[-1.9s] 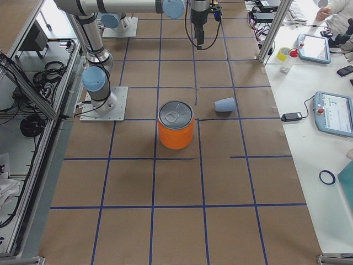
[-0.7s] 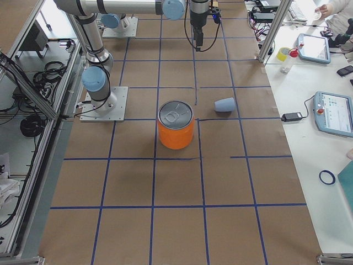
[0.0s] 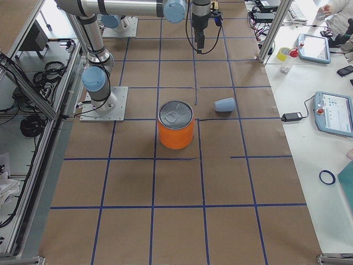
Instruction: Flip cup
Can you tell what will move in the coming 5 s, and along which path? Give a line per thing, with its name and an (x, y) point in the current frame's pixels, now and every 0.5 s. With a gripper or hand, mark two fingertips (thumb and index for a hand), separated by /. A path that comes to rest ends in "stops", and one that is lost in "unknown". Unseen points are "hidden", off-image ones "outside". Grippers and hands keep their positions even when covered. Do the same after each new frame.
light blue cup: (225, 105) (225, 105) (225, 105) (225, 105) (225, 105) (225, 105) (225, 96) (226, 84) (226, 73) (220, 62) (213, 52)
robot's right gripper: (197, 43)/(199, 54) (205, 54)/(208, 65) (212, 73)/(215, 85) (220, 91)/(223, 102) (220, 98)/(223, 109) (222, 101)/(225, 112) (223, 103)/(225, 113) (227, 98)/(229, 107) (226, 72)/(231, 80) (214, 51)/(223, 55) (205, 46)/(216, 44)

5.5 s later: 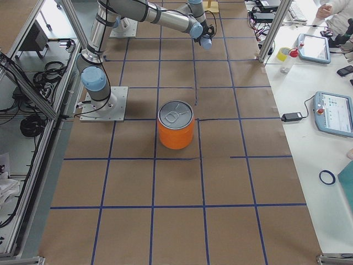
light blue cup: (206, 43) (202, 44) (198, 46) (197, 47) (197, 47) (197, 47) (197, 46) (196, 46) (197, 45) (199, 44) (206, 37)
hand on the left: (322, 6)/(318, 10) (321, 8)/(317, 13) (320, 10)/(316, 16) stops
robot's left gripper: outside outside outside outside (197, 1)/outside (198, 16)/(200, 12) (200, 28)/(201, 23) (197, 39)/(198, 33) (196, 44)/(196, 40) (199, 41)/(199, 40) (211, 31)/(211, 31)
robot's right gripper: (199, 47)/(208, 43) (194, 50)/(203, 46) (192, 49)/(201, 46) (192, 50)/(201, 47) (193, 47)/(204, 43) (195, 37)/(207, 33) (200, 32)/(212, 33) (201, 41)/(208, 49) (198, 43)/(199, 53) (199, 45)/(199, 55) (197, 41)/(196, 51)

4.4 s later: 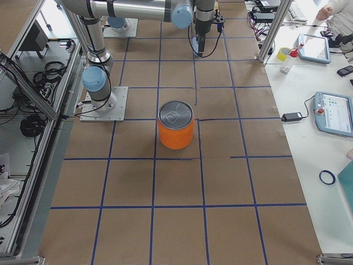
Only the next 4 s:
light blue cup: (197, 45) (205, 39) (209, 35) hidden (213, 23) stops
hand on the left: (319, 11)/(316, 17) (319, 11)/(316, 17) (319, 11)/(316, 17) (319, 11)/(316, 17) (319, 11)/(316, 17) (319, 11)/(316, 17) (319, 10)/(316, 16) (318, 10)/(316, 15) (319, 5)/(316, 9)
robot's left gripper: (198, 42)/(198, 41) (207, 34)/(207, 34) (217, 23)/(217, 23) (214, 20)/(214, 20) (211, 22)/(211, 23) (208, 8)/(207, 16) outside outside outside

